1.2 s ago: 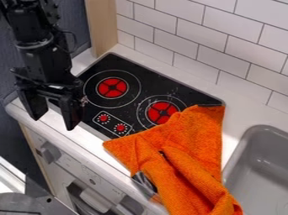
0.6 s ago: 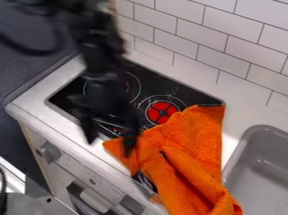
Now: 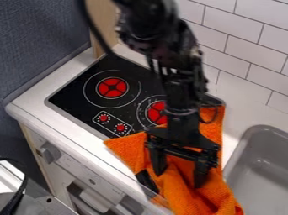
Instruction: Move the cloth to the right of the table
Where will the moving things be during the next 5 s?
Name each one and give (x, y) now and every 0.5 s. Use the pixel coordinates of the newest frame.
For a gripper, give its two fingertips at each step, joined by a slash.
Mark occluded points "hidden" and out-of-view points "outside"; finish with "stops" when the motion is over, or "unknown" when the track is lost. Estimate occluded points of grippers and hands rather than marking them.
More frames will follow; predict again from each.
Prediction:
orange cloth: (185, 164) (185, 163) (163, 141) (140, 116) (118, 108) (95, 105) (85, 102) (97, 99) (108, 96) (117, 100) (126, 108)
black robot gripper: (159, 174)/(198, 187) (159, 174)/(195, 187) (134, 143)/(166, 152) (112, 112)/(140, 120) (89, 101)/(117, 108) (65, 95)/(94, 101) (63, 89)/(93, 94) (92, 80)/(124, 87) (122, 72)/(155, 80) (147, 86)/(183, 95) (170, 116)/(207, 126)

